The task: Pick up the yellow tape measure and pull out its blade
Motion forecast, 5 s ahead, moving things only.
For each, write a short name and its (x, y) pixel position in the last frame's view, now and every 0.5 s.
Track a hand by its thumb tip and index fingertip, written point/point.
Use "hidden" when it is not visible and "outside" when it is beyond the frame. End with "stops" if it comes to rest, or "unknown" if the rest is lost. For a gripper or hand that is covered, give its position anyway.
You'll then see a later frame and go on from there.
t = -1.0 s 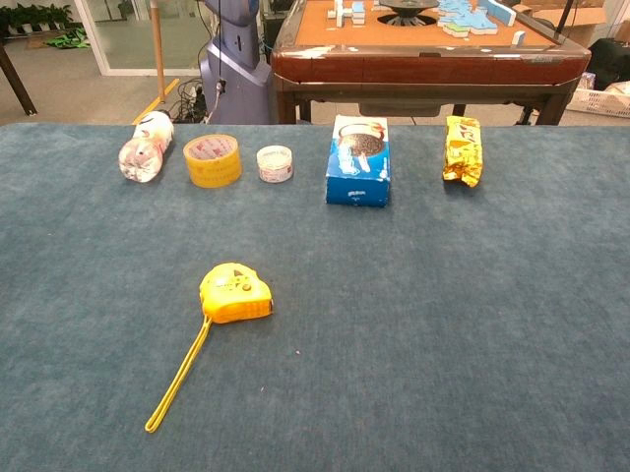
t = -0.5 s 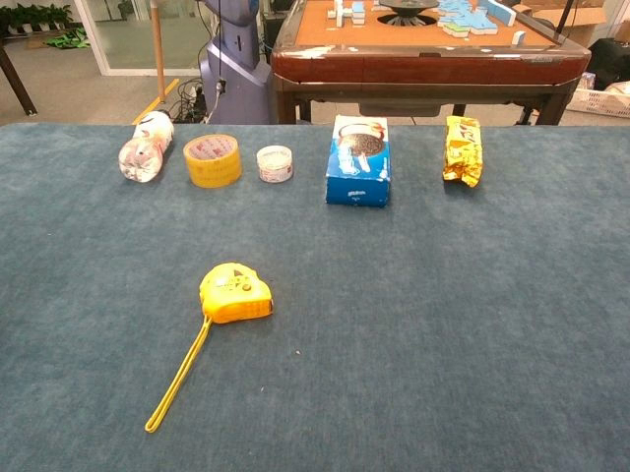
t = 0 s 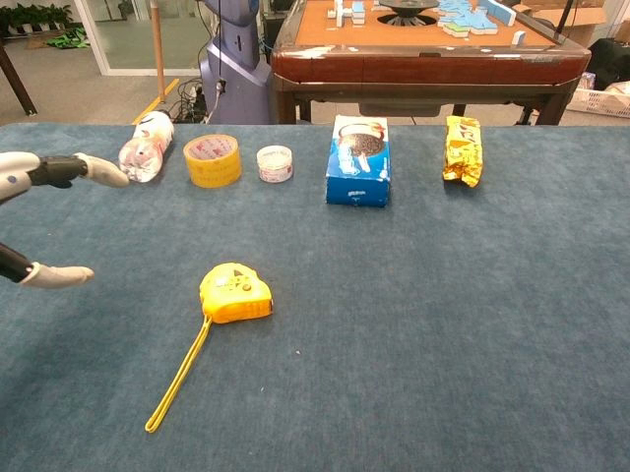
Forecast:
yellow tape measure: (234, 294) (234, 294) (234, 293) (231, 288) (234, 282) (235, 239) (236, 155) (237, 117) (231, 102) (230, 103) (223, 101)
left robot hand: (93, 273)/(128, 182) (199, 310)/(227, 224) (229, 318)/(248, 244) (223, 311)/(235, 249) (229, 310)/(234, 255) (234, 264)/(230, 215) (235, 178)/(223, 138) (236, 139)/(218, 103) (231, 125)/(213, 90) (230, 126)/(211, 90) (222, 120)/(204, 91)
right robot hand: outside outside outside outside outside outside (439, 79)/(419, 2) (331, 74)/(324, 1) (253, 77)/(256, 10) (240, 81)/(248, 18) (245, 70)/(257, 23)

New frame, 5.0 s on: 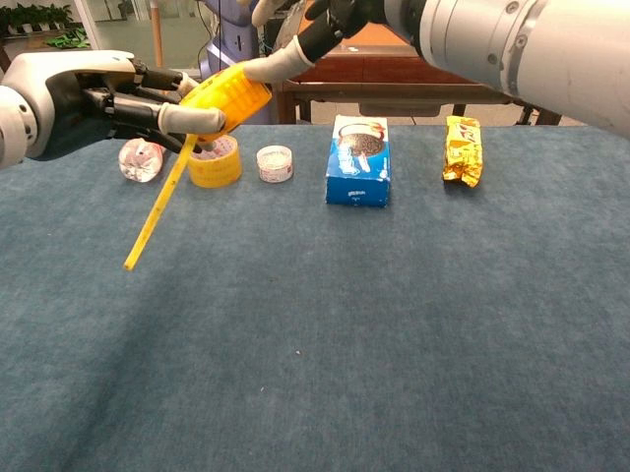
yellow tape measure: (223, 101) (222, 99) (220, 96) (215, 96) (209, 92) (204, 83) (201, 82) (192, 91) (171, 118) (146, 148) (129, 167)
left robot hand: (222, 120)/(204, 91) (222, 118)/(203, 87) (220, 115)/(200, 85) (214, 112)/(194, 83) (207, 106)/(187, 78) (201, 94)/(179, 68) (198, 94)/(177, 67) (188, 104)/(170, 78) (162, 131)/(153, 108) (137, 161)/(133, 138) (118, 181)/(115, 157)
right robot hand: (245, 70)/(257, 23) (246, 74)/(256, 31) (243, 72)/(252, 34) (254, 78)/(264, 34) (270, 76)/(281, 32) (275, 69)/(282, 56) (278, 56)/(282, 62) (304, 35)/(302, 60) (365, 20)/(359, 46) (456, 2)/(442, 24) outside

